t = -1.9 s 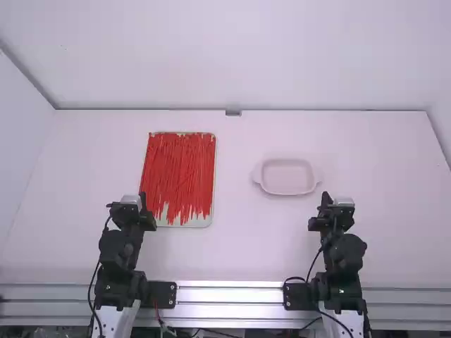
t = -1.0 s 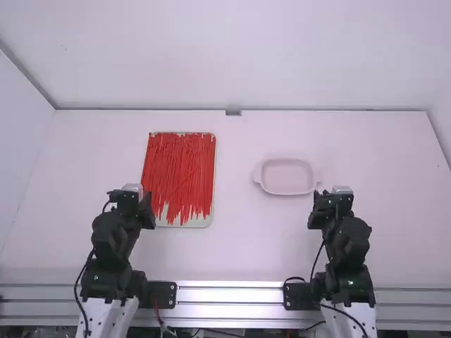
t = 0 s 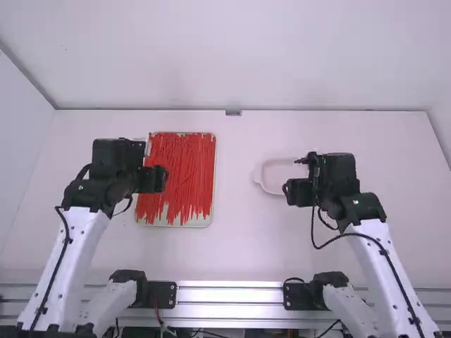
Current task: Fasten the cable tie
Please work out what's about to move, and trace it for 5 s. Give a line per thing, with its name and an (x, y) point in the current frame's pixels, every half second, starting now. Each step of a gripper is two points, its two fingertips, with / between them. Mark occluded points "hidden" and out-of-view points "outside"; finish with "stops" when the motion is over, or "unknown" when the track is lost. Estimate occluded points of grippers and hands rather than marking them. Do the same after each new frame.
robot's left gripper: (143, 174)/(168, 174) (146, 163)/(175, 162) (153, 157)/(181, 156) (156, 134)/(183, 132) (172, 133)/(198, 133) (179, 131)/(203, 131) (193, 136)/(210, 136) (196, 141)/(206, 140) (198, 142)/(203, 142) (197, 139)/(202, 139) (198, 143)/(201, 143)
robot's right gripper: (282, 187)/(306, 184) (264, 181)/(292, 175) (261, 179)/(289, 174) (258, 180)/(285, 174) stops

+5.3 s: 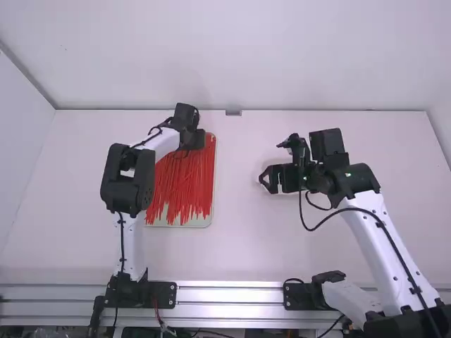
red cable tie: (182, 170) (182, 170) (182, 170) (182, 170) (182, 170) (183, 155) (174, 150) (176, 156) (191, 161) (203, 163) (213, 162)
robot's left gripper: (198, 142)/(202, 141) (198, 144)/(202, 143) (198, 145)/(202, 145) (200, 146)/(200, 146) (199, 146)/(199, 146) (192, 115)/(192, 115) (173, 100)/(173, 100) (159, 126)/(159, 126) (186, 128)/(186, 128) (209, 121)/(209, 121) (218, 120)/(218, 120)
robot's right gripper: (259, 178)/(286, 173) (261, 178)/(287, 173) (261, 177)/(287, 172) (261, 177)/(287, 172) (260, 175)/(287, 169) (259, 166)/(286, 160) (257, 160)/(284, 153) (249, 157)/(273, 148) (227, 159)/(250, 144) (221, 156)/(240, 137) (220, 154)/(233, 134)

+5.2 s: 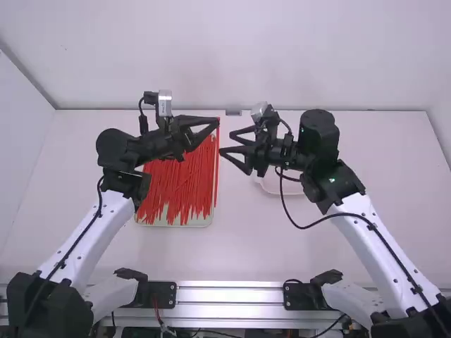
red cable tie: (217, 162) (222, 164) (226, 166) (231, 163) (235, 164) (231, 163) (232, 158) (232, 158) (226, 147) (221, 137) (217, 129)
robot's left gripper: (218, 121)/(218, 121) (226, 124)/(226, 124) (226, 119)/(227, 123) (218, 116)/(221, 136) (224, 119)/(220, 148) (234, 127)/(232, 139) (233, 128)/(232, 134) (234, 130)/(234, 133) (236, 131)/(236, 131) (220, 113)/(220, 113) (216, 83)/(216, 83)
robot's right gripper: (221, 151)/(229, 135) (220, 151)/(225, 140) (226, 144)/(226, 144) (230, 145)/(230, 145) (233, 149)/(233, 149) (229, 149)/(229, 149) (230, 146)/(230, 146) (230, 145)/(230, 145) (230, 145)/(230, 145) (234, 145)/(249, 120) (249, 139)/(267, 111)

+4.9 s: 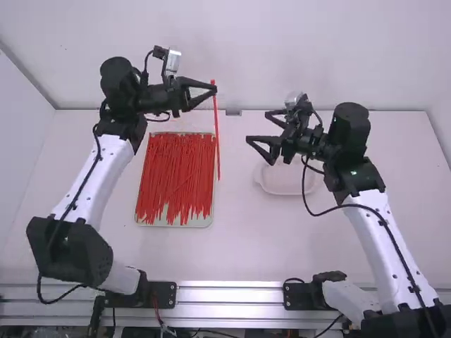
red cable tie: (216, 129) (221, 130) (214, 140) (219, 139) (222, 136) (227, 137) (232, 138) (232, 134) (232, 131) (231, 128) (234, 124)
robot's left gripper: (216, 89)/(216, 89) (218, 82)/(218, 82) (219, 93)/(219, 93) (219, 90)/(219, 90) (219, 88)/(219, 88) (229, 92)/(229, 92) (229, 91)/(229, 91) (229, 91)/(229, 91) (229, 102)/(229, 102) stops
robot's right gripper: (247, 139)/(264, 115) (239, 154)/(250, 115) (228, 162)/(228, 127) (227, 173)/(225, 153) (230, 177)/(229, 163) (230, 174)/(229, 165) (229, 166)/(229, 166) (229, 166)/(229, 166) (234, 161)/(234, 161) (231, 148)/(231, 148) (231, 131)/(231, 131)

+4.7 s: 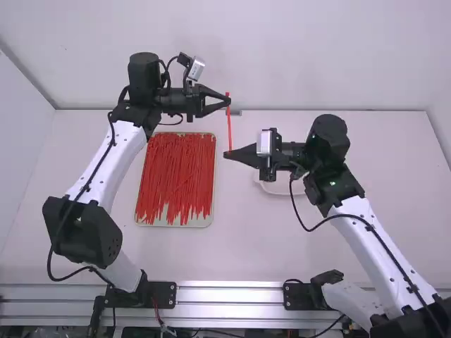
red cable tie: (230, 127) (237, 121) (234, 124) (230, 127) (227, 130) (232, 133) (234, 131) stops
robot's left gripper: (230, 101)/(230, 101) (230, 101)/(230, 101) (229, 101)/(229, 101) (231, 108)/(231, 108) (229, 108)/(229, 108) (237, 110)/(237, 110) stops
robot's right gripper: (225, 155)/(225, 155) (241, 113)/(241, 113) (234, 124)/(234, 124) (220, 142)/(220, 142) (223, 141)/(223, 141) (225, 144)/(225, 144) (229, 141)/(229, 141) (230, 138)/(230, 138) stops

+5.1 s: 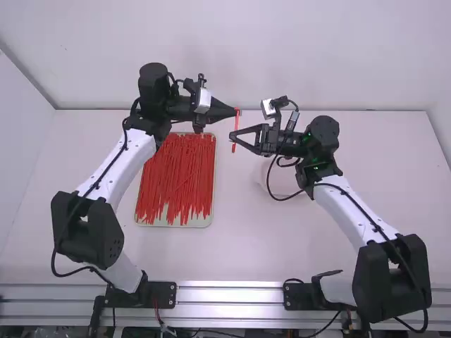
robot's left gripper: (239, 113)/(239, 113) (239, 113)/(239, 113) (239, 113)/(239, 113) (239, 113)/(239, 113) (239, 117)/(239, 117) (239, 117)/(239, 117) (242, 119)/(242, 119) (241, 121)/(241, 121) (241, 124)/(241, 124) (240, 132)/(240, 132) (240, 131)/(240, 131)

